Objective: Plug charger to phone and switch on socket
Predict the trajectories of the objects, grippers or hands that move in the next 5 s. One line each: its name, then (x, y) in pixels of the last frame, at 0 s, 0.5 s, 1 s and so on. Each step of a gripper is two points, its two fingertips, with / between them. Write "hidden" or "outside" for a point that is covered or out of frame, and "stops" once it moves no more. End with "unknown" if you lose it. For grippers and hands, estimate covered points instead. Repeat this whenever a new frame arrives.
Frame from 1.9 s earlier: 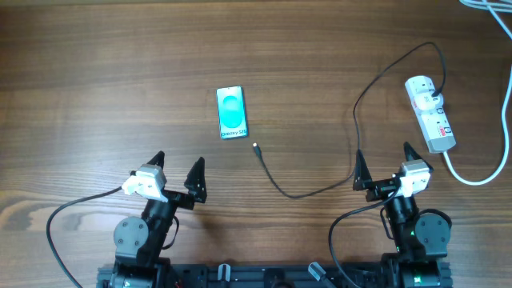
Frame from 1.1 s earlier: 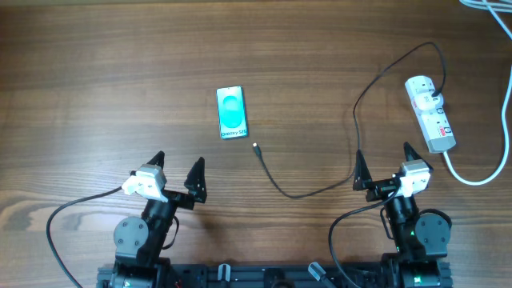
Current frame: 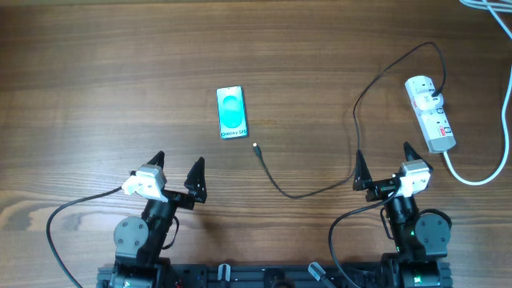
robot's left gripper: (163, 152)/(200, 158) (163, 152)/(200, 158) (163, 152)/(200, 158) (163, 152)/(200, 158) (163, 152)/(200, 158) (163, 152)/(200, 158) (163, 152)/(200, 158) (163, 152)/(200, 158) (155, 153)/(195, 159) (147, 127)/(193, 123) (197, 132)/(231, 119)

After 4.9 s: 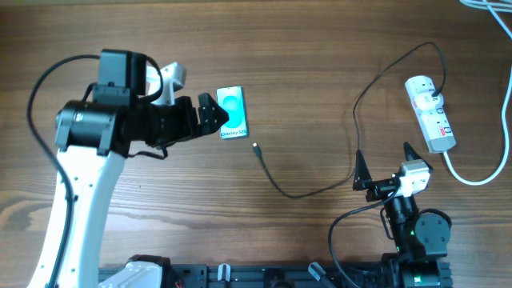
robot's left gripper: (192, 129)/(227, 117) (201, 143)/(236, 126) (171, 122)/(209, 102) (167, 111)/(205, 90) (169, 107)/(204, 88) (198, 96)/(198, 96) (225, 112)/(235, 107) (214, 111)/(248, 95) (217, 109)/(252, 97) (216, 118)/(249, 111) (217, 121)/(252, 115)

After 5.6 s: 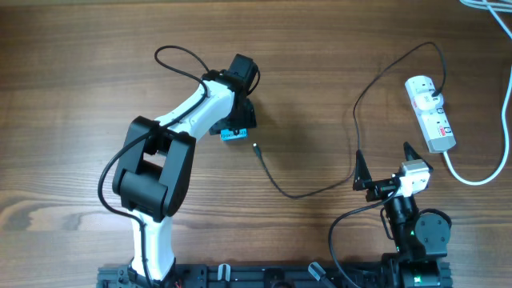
phone with turquoise screen: (232, 114) (230, 130) (229, 139) (230, 139) (230, 139) (230, 140) (227, 140) (229, 141) (237, 148) (243, 153) (243, 153)
robot's left gripper: (221, 128)/(246, 124) (214, 155)/(247, 150) (216, 143)/(251, 137) (214, 142)/(247, 131) (217, 141)/(245, 131) (220, 139)/(241, 132) (218, 139)/(238, 131) (221, 139)/(241, 133) (231, 148)/(251, 142) (235, 151)/(255, 146) (237, 153)/(260, 149)
robot's right gripper: (360, 151)/(403, 144) (360, 151)/(403, 144) (360, 151)/(403, 144) (360, 151)/(403, 144) (360, 151)/(403, 144) (346, 156)/(381, 147) (333, 128)/(364, 123) (268, 162)/(289, 157) (246, 171)/(265, 165) (241, 162)/(250, 160) (249, 159)/(250, 159)

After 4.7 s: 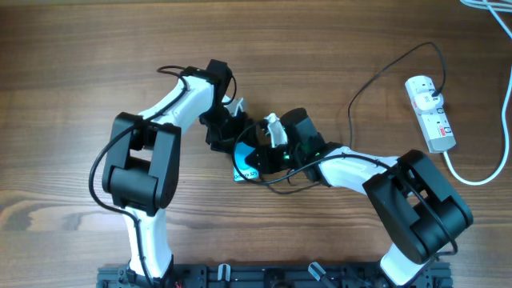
phone with turquoise screen: (244, 154) (242, 153) (239, 131) (243, 108) (244, 108) (245, 107) (250, 104) (214, 119) (220, 133) (224, 140) (225, 143)
robot's left gripper: (237, 152)/(258, 148) (233, 153)/(265, 145) (236, 122)/(267, 116) (254, 107)/(274, 105) (251, 105)/(262, 102) (253, 104)/(260, 102) (259, 100)/(259, 100) (217, 115)/(218, 114) (221, 131)/(222, 130) (225, 137)/(226, 137) (223, 138)/(224, 138)
robot's right gripper: (246, 161)/(251, 160) (246, 157)/(247, 157) (243, 129)/(243, 129) (248, 120)/(248, 120) (249, 118)/(249, 118) (250, 118)/(250, 118) (252, 115)/(251, 118) (252, 139)/(260, 147) (259, 147)/(280, 154) stops

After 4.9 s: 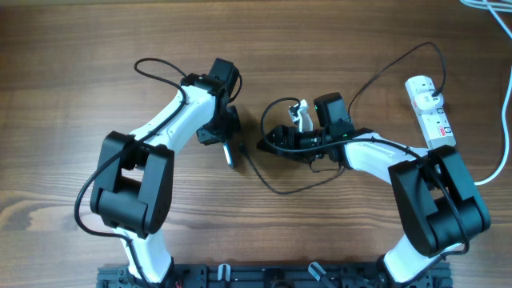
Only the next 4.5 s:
phone with turquoise screen: (226, 142) (224, 143) (222, 144) (218, 140) (211, 126) (199, 117) (189, 123) (191, 126) stops
black charger cable: (350, 123) (350, 123) (350, 123) (350, 123) (350, 123) (350, 123) (352, 123) (359, 124) (365, 125) (367, 126)
robot's left gripper: (224, 138)/(225, 138) (221, 139)/(224, 139) (220, 140)/(223, 139) (221, 142)/(222, 142) (218, 119)/(219, 118) (203, 118)/(203, 117) (199, 124)/(199, 123) stops
robot's right gripper: (259, 146)/(280, 153) (260, 146)/(281, 153) (260, 146)/(281, 153) (260, 146)/(281, 153) (273, 145)/(285, 144) (253, 152)/(260, 149) (250, 172)/(261, 163) (280, 180)/(280, 180) (288, 189)/(302, 178) (265, 175)/(283, 159)

